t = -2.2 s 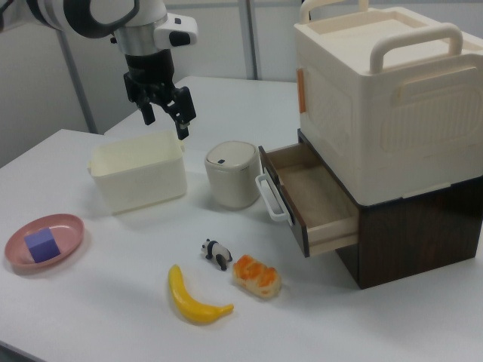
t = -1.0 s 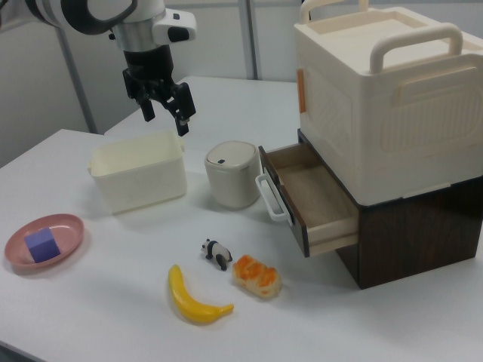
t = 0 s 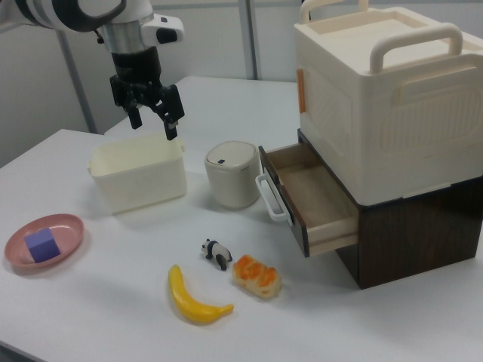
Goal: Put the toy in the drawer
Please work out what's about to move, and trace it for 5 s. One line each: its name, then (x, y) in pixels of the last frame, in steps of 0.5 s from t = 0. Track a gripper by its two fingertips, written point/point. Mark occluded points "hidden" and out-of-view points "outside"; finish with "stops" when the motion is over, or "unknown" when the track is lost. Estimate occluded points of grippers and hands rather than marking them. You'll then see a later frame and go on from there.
gripper: (172, 139)/(140, 129) (178, 139)/(142, 131) (182, 150)/(141, 149) (206, 191)/(163, 199) (220, 215)/(180, 230) (227, 231)/(190, 247) (237, 227)/(204, 246) (229, 228)/(197, 247) (225, 244)/(199, 259) (219, 252)/(209, 257) (220, 243)/(211, 249)

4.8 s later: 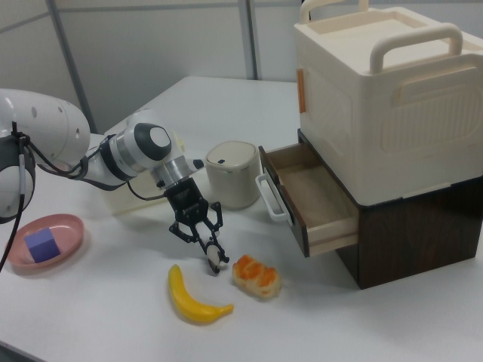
black and white toy panda: (215, 256) (219, 228) (224, 200) (235, 176) (271, 166) (308, 156) (314, 189) (316, 217) stops
gripper: (219, 250)/(210, 255) (215, 227)/(205, 232) (221, 183)/(211, 186) (247, 164)/(237, 165) (285, 145)/(274, 145) (322, 139)/(311, 139) (333, 153)/(320, 152) (339, 150)/(304, 150) (336, 147)/(301, 146) (268, 136)/(238, 130) (213, 126)/(183, 117)

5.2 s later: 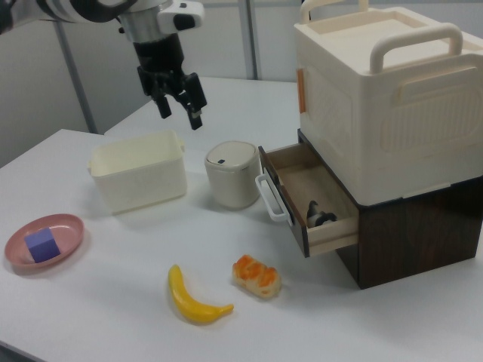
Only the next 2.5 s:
gripper: (197, 128)/(169, 118) (182, 135)/(151, 127) (170, 138)/(139, 131) (173, 131)/(146, 122) (186, 132)/(160, 122) (180, 140)/(152, 131)

